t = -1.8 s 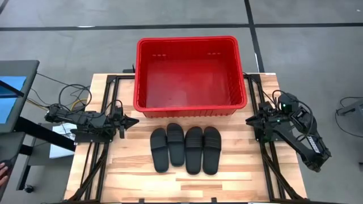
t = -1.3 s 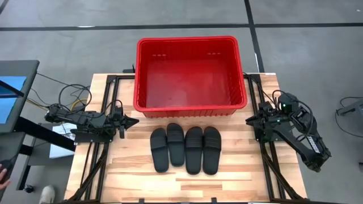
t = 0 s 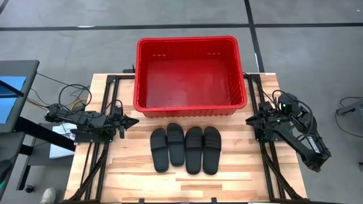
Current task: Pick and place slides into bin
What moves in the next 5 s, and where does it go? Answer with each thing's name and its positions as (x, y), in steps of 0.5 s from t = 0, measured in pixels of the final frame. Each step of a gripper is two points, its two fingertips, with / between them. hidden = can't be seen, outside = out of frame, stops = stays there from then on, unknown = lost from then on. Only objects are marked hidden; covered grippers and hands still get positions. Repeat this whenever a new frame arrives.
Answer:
robot's left gripper: (139, 121)/(139, 121) (139, 121)/(139, 121) (139, 121)/(139, 121) (139, 121)/(139, 121) (139, 116)/(139, 116) (140, 134)/(140, 134) (144, 151)/(144, 151) (159, 162)/(159, 163) (165, 169)/(165, 170) (164, 167)/(164, 173) (162, 170)/(163, 177)

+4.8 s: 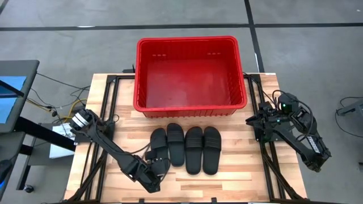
black slide sandal: (159, 150) (159, 150) (159, 150) (159, 151) (162, 161) (162, 165) (165, 156) (167, 131) (165, 101) (166, 79) (169, 74)
robot's left gripper: (163, 169)/(164, 176) (162, 168)/(163, 175) (162, 166)/(163, 170) (163, 170)/(163, 170) (169, 180)/(169, 180) (168, 187)/(168, 187) (170, 182)/(170, 182) (168, 159)/(168, 159) (170, 127)/(170, 127) (166, 101)/(166, 101) (169, 88)/(169, 88)

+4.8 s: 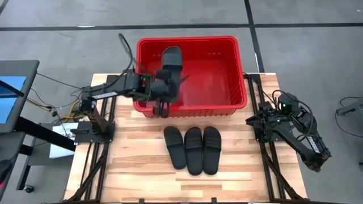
black slide sandal: (171, 73) (166, 76) (163, 78) (160, 80) (157, 83) (156, 83) stops
robot's left gripper: (171, 92)/(171, 92) (166, 87)/(166, 87) (162, 87)/(162, 87) (158, 91)/(158, 91) (157, 92)/(157, 93) (156, 90)/(156, 94) (154, 91)/(154, 96) (155, 82)/(155, 88) (153, 69)/(154, 75) (160, 84)/(161, 90) (164, 110)/(164, 118)

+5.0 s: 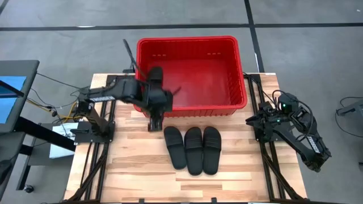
robot's left gripper: (164, 110)/(164, 118) (170, 140)/(171, 147) (173, 154)/(174, 160) (182, 172)/(183, 178) (179, 166)/(180, 173) (179, 163)/(180, 170) (179, 165)/(180, 171) (179, 164)/(180, 170) (180, 163)/(181, 169) (180, 164)/(181, 169) (180, 166)/(180, 167)

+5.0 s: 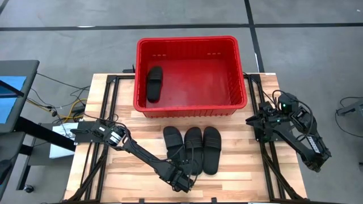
black slide sandal: (176, 147) (176, 148) (176, 154) (174, 159) (174, 165) (178, 166) (180, 152) (183, 119) (178, 90) (175, 78) (173, 81)
robot's left gripper: (180, 166)/(180, 167) (180, 166)/(180, 166) (180, 171)/(180, 171) (178, 174)/(178, 174) (179, 182)/(179, 182) (180, 191)/(180, 191) (180, 180)/(180, 180) (183, 145)/(183, 145) (175, 104)/(175, 104) (173, 90)/(173, 90) (172, 92)/(172, 92)

